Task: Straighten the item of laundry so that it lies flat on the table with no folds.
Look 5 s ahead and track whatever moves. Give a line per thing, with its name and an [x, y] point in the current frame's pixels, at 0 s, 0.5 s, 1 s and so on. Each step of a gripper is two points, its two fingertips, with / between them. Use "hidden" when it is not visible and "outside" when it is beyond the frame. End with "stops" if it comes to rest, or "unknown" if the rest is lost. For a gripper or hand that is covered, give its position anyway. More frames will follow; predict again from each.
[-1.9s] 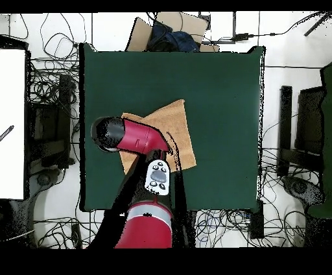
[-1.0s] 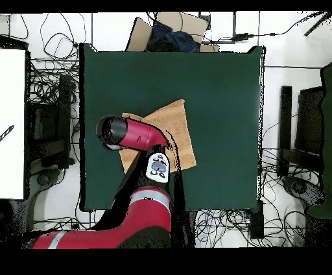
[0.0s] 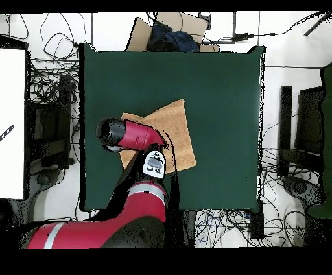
gripper: [119, 137]/[128, 139] [119, 129]/[129, 131] [120, 126]/[129, 128] [120, 127]/[130, 129] [119, 126]/[128, 127] [116, 123]/[126, 124] [120, 122]/[130, 124] [123, 122]/[132, 124] [123, 122]/[132, 124] [122, 119]/[131, 121] [120, 116]/[129, 117]

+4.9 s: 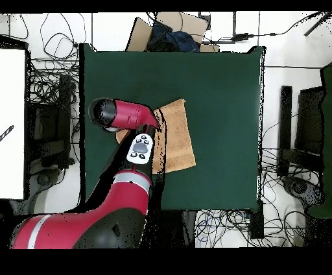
gripper: [120, 116]/[130, 118] [120, 116]/[129, 117] [123, 117]/[132, 119] [123, 117]/[132, 118] [122, 116]/[131, 117] [122, 116]/[131, 117] [123, 118]/[132, 119] [124, 117]/[133, 118] [124, 116]/[133, 118] [125, 116]/[131, 117] [128, 116]/[128, 116]

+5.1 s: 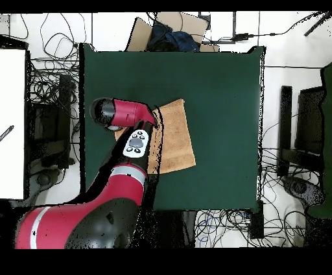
orange towel: [156, 139] [156, 139] [156, 138] [156, 135] [157, 133] [156, 132] stops
gripper: [128, 116]/[128, 116] [128, 116]/[128, 116] [129, 112]/[129, 112] [129, 102]/[129, 102] [131, 98]/[131, 98] [127, 98]/[127, 98] [126, 98]/[126, 98] [121, 97]/[131, 99] [119, 98]/[129, 99] [116, 94]/[126, 96] [121, 91]/[131, 93]

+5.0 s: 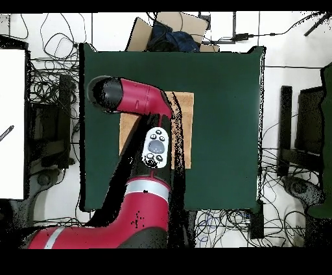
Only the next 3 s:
gripper: [120, 91]/[130, 93] [133, 97]/[144, 100] [137, 105]/[147, 109] [132, 106]/[142, 110] [142, 109]/[152, 112] [152, 112]/[162, 115] [150, 115]/[159, 118]

